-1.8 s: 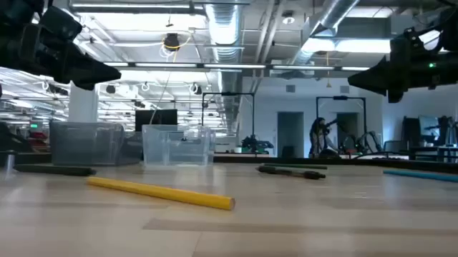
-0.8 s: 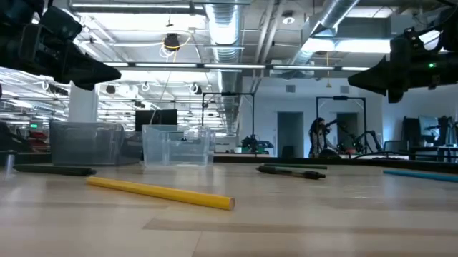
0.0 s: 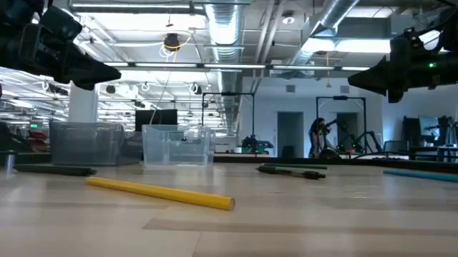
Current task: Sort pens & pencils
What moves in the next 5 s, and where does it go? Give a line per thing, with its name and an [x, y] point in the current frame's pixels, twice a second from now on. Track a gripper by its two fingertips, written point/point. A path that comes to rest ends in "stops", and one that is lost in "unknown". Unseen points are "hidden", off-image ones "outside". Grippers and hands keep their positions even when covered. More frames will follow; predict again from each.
robot's left gripper: [118, 77]/[115, 75] [118, 77]/[115, 75] [118, 77]/[115, 75] [118, 77]/[115, 74] [118, 77]/[115, 74] [121, 65]/[119, 61] [122, 65]/[120, 61] [120, 76]/[118, 72] stops
robot's right gripper: [348, 81]/[348, 84] [348, 81]/[348, 84] [348, 81]/[348, 83] [348, 76]/[349, 79] [348, 64]/[348, 73] [334, 34]/[337, 46] [301, 90]/[306, 95] [293, 132]/[300, 134] [295, 151]/[305, 153] [300, 168]/[310, 169] [300, 167]/[309, 168]

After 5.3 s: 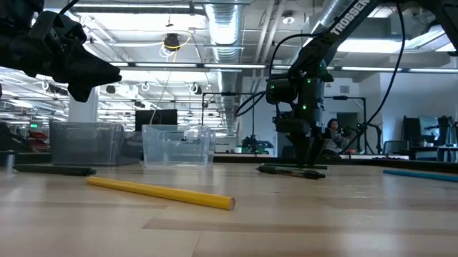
green pencil: [295, 166] [295, 166] [295, 166] [295, 166] [295, 166] [294, 166] [293, 166] [293, 166] [293, 166] [289, 164] [271, 148]
robot's right gripper: [301, 168]/[310, 168] [301, 169]/[309, 167] [300, 168]/[309, 168] [300, 168]/[309, 168] [301, 168]/[309, 168] [304, 168]/[306, 168] [308, 176]/[309, 175] [306, 173]/[307, 173] [305, 173]/[306, 172] [299, 166]/[300, 166] [287, 155]/[288, 155]

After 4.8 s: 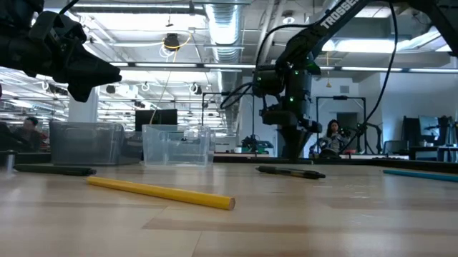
green pencil: [283, 161] [251, 130] [219, 100] [192, 83] [188, 118] [183, 154] [182, 161] stops
robot's right gripper: [291, 161]/[292, 161] [276, 140]/[277, 141] [228, 104]/[229, 105] [198, 80]/[199, 82] [189, 117]/[189, 117] [196, 114]/[196, 114] [257, 61]/[259, 63] [295, 52]/[297, 54] [294, 53]/[300, 60] [311, 68]/[324, 71] [347, 117]/[364, 113]

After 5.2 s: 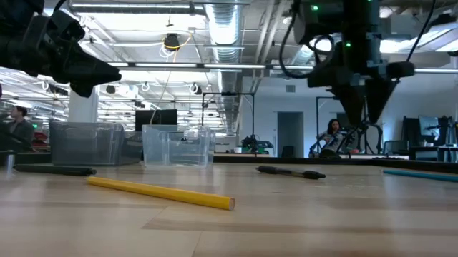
robot's right gripper: [356, 128]/[374, 124] [385, 122]/[409, 124] [406, 142]/[435, 145] [420, 165]/[453, 169] [435, 176]/outside [447, 189]/outside [438, 185]/outside [436, 185]/outside [444, 190]/outside [452, 190]/outside [452, 190]/outside

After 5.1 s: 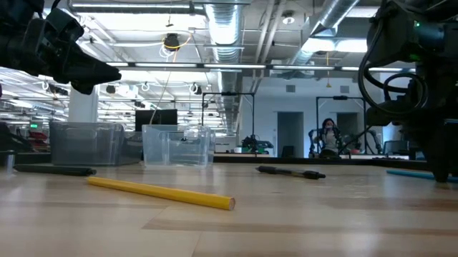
blue pencil: [424, 176] [422, 176] [421, 176] [418, 175] [414, 174] [418, 173] stops
robot's right gripper: [452, 190]/outside [457, 190]/outside [457, 190]/outside [451, 183]/[454, 183] [407, 162]/[408, 162] [391, 161]/[396, 161] [385, 160]/[389, 160] [376, 159]/[390, 161] [374, 159]/[398, 162] [411, 164]/[431, 160] [403, 165]/[421, 161]

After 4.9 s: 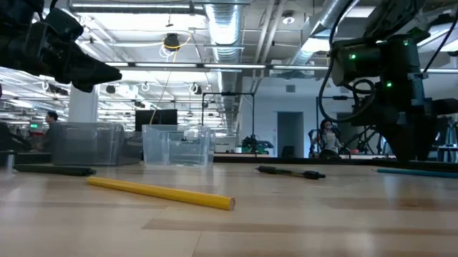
robot's right gripper: [405, 165]/[424, 161] [395, 166]/[410, 162] [407, 180]/[422, 177] [405, 180]/[418, 179] [405, 181]/[419, 179] [404, 181]/[415, 180] [404, 181]/[413, 180] [404, 181]/[411, 179] [404, 180]/[408, 180] [405, 180]/[407, 180] [384, 172]/[386, 171]

